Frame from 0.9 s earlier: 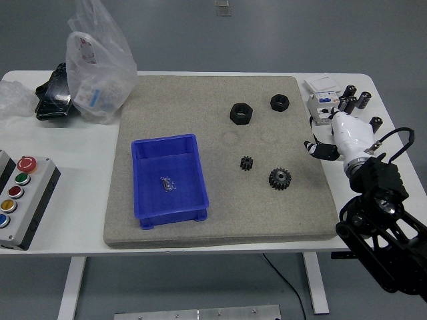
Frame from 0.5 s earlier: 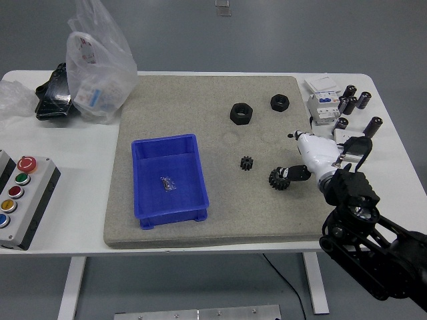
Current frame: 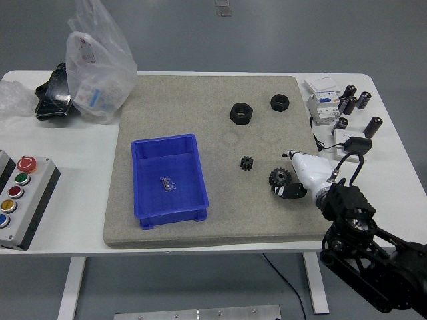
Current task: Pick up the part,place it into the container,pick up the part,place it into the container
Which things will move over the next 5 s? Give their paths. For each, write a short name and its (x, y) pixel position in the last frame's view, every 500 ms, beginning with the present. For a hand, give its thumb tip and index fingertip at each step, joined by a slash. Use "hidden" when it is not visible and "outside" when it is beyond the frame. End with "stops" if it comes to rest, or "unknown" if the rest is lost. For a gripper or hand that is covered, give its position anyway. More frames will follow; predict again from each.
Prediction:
large black gear: (280, 179) (280, 179) (284, 175) (233, 131) (179, 152) (156, 171) (142, 174) (136, 175) stops
small black gear: (247, 163) (247, 163) (247, 163) (247, 163) hidden hidden (247, 163) (247, 163) (247, 163) (241, 161) (186, 142)
blue plastic bin: (169, 181) (169, 181) (169, 181) (169, 181) (169, 181) (166, 181) (157, 182) (153, 182) stops
white and black robot hand: (273, 189)/(283, 155) (270, 193)/(281, 163) (278, 185)/(286, 164) (227, 143)/(237, 118) (179, 167)/(181, 138) (186, 168)/(184, 136) (225, 165)/(227, 135) (243, 170)/(248, 143) (250, 170)/(252, 157) (244, 167)/(244, 153) (192, 148)/(188, 133)

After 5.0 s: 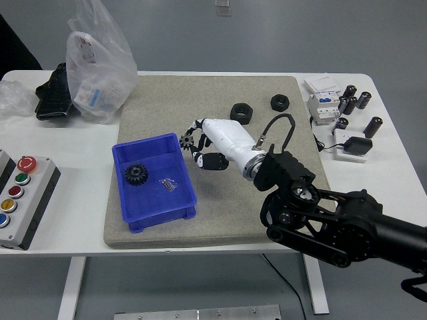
large black gear: (136, 175) (136, 175) (143, 171) (165, 158) stops
small black gear: (186, 142) (172, 164) (168, 179) (177, 169) stops
blue plastic bin: (153, 182) (154, 182) (159, 179) (173, 170) stops
small clear packet of screws: (169, 185) (163, 189) (143, 201) (158, 188) stops
white and black robot hand: (192, 148)/(188, 133) (182, 161)/(174, 139) (205, 140)/(203, 120) (281, 108)/(285, 91) (345, 89)/(353, 74) (384, 86)/(394, 72) (396, 84)/(406, 71) (397, 85)/(405, 73) (388, 87)/(395, 76) (381, 89)/(387, 79) (378, 91)/(383, 81)
human hand: outside (163, 73)/(170, 73) (176, 126)/(184, 126) (187, 57)/(196, 61) outside outside outside outside outside outside outside

